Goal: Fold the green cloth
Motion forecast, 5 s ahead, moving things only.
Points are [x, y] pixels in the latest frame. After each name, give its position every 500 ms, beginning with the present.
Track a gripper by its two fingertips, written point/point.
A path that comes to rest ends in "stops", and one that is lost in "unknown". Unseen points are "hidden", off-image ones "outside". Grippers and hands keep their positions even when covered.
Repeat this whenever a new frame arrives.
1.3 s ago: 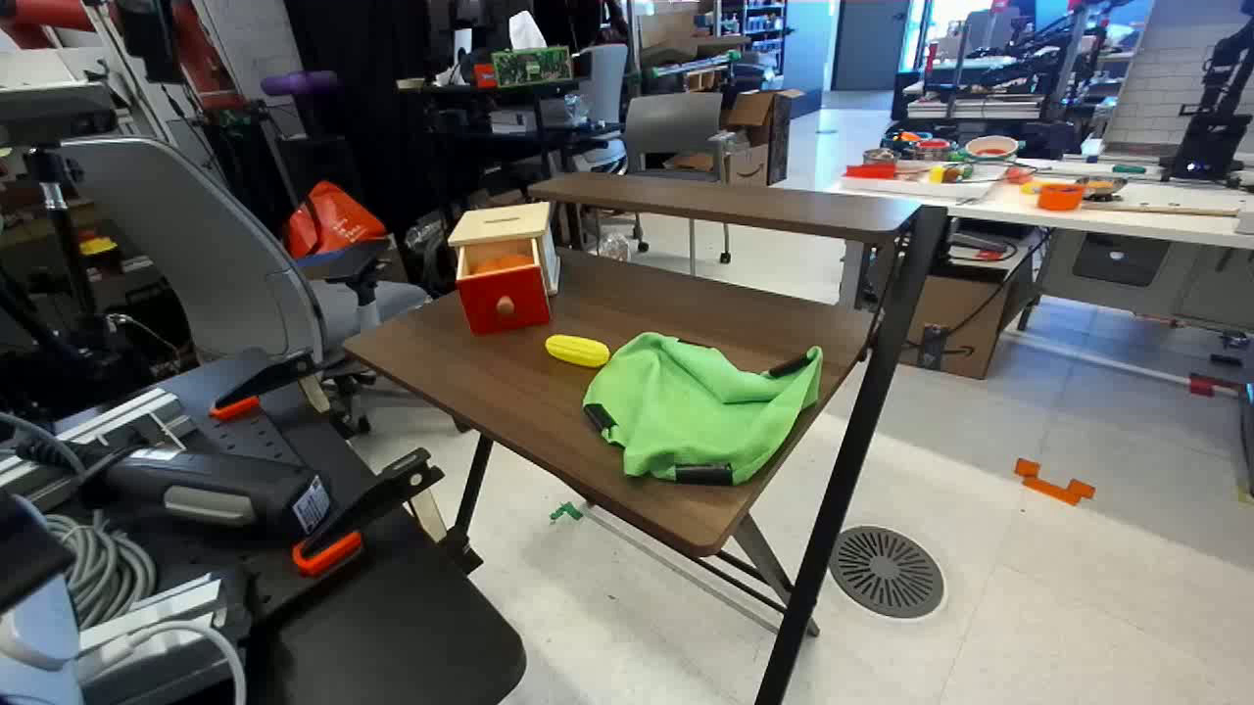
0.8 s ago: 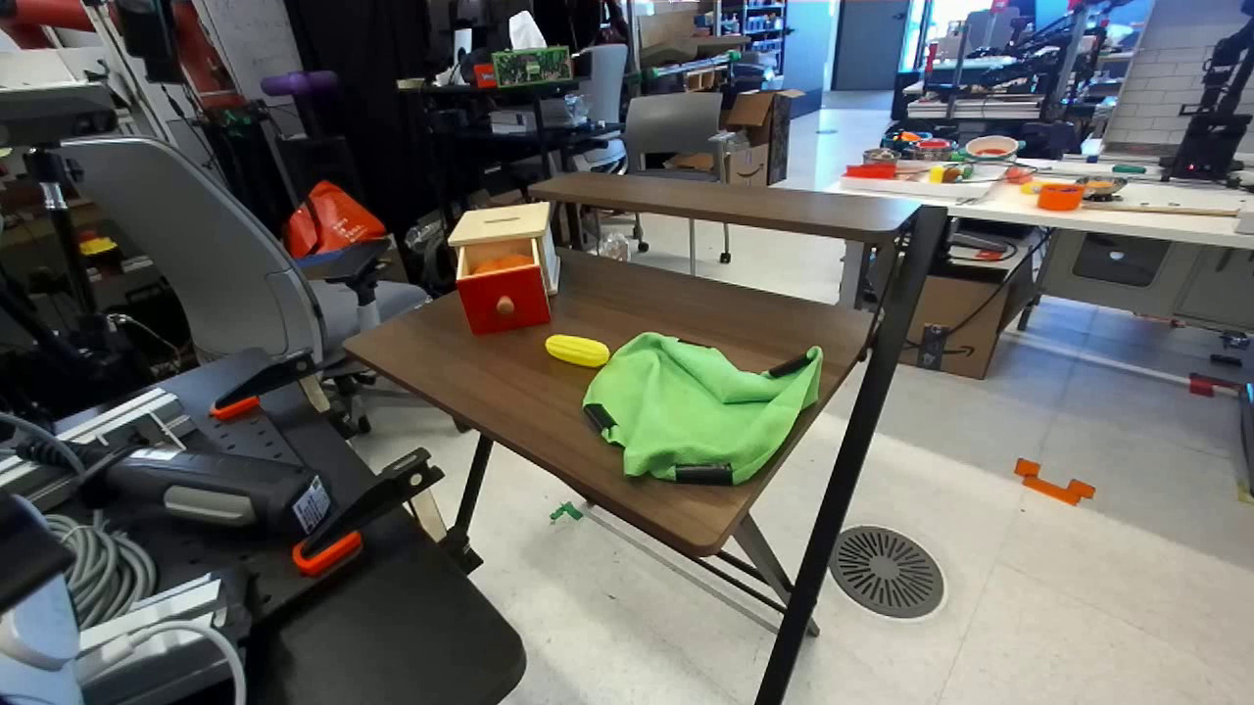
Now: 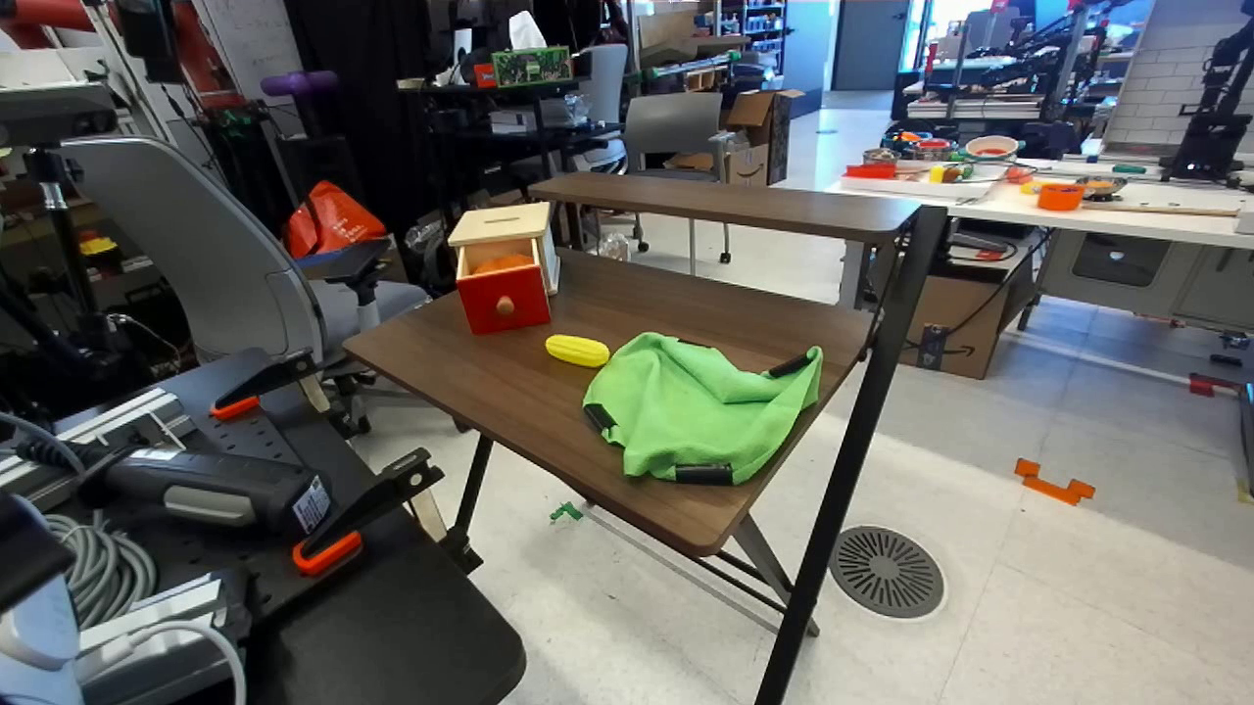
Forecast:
green cloth: [698, 407] [698, 407] [698, 407] [698, 407] [698, 407] [698, 407] [698, 407] [694, 407] [678, 410] [655, 409] [653, 407]
yellow toy corn: [576, 351] [576, 351] [576, 351] [576, 351] [576, 351] [576, 351] [576, 351] [576, 351] [572, 351] [566, 345] [581, 323]
gripper: [155, 52]/[171, 77] [221, 69]/[222, 93] [402, 178]/[349, 179] [448, 240]/[381, 235] [484, 254]/[409, 262] [547, 339]/[469, 346] [608, 407]/[527, 408] [619, 424]/[560, 425] [574, 421]/[563, 422] [545, 400]/[535, 400] [594, 342]/[584, 342]

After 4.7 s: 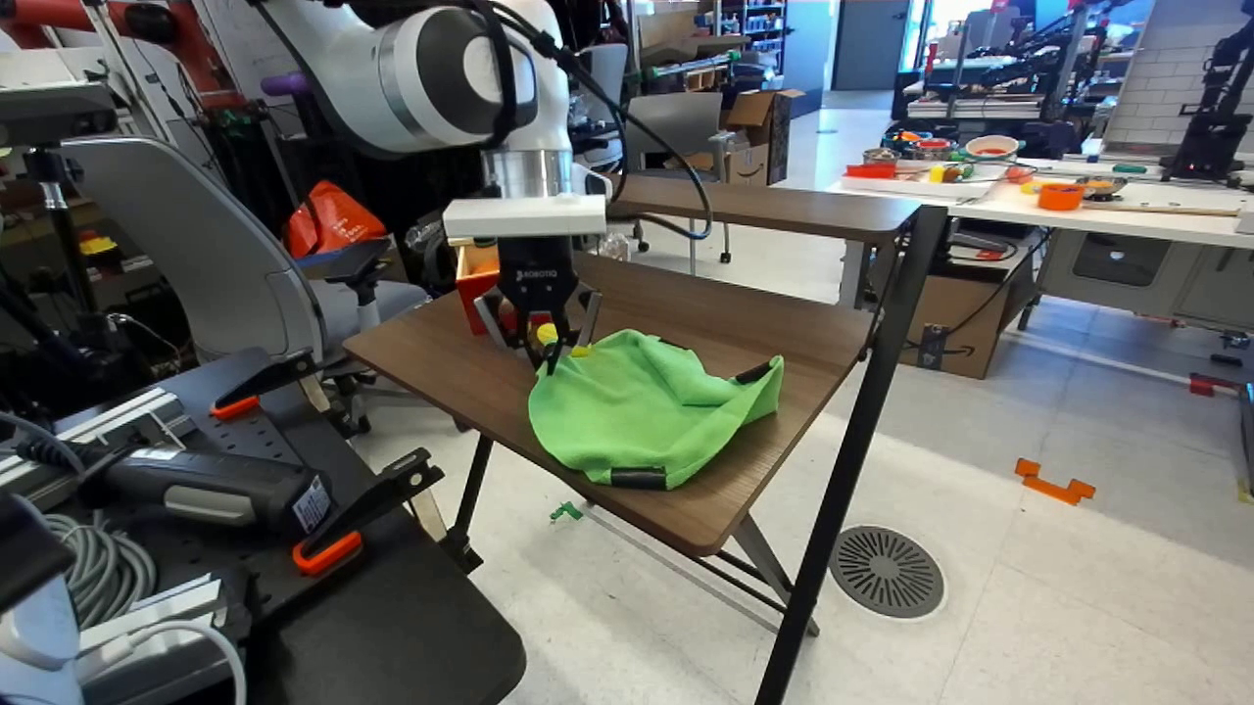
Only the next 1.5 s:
green cloth: [647, 407] [658, 409] [674, 416] [686, 423]
yellow toy corn: [564, 343] [586, 318] stops
gripper: [552, 378]/[542, 378] [620, 341]/[609, 341] [681, 399]/[670, 397] [712, 423]/[680, 417]

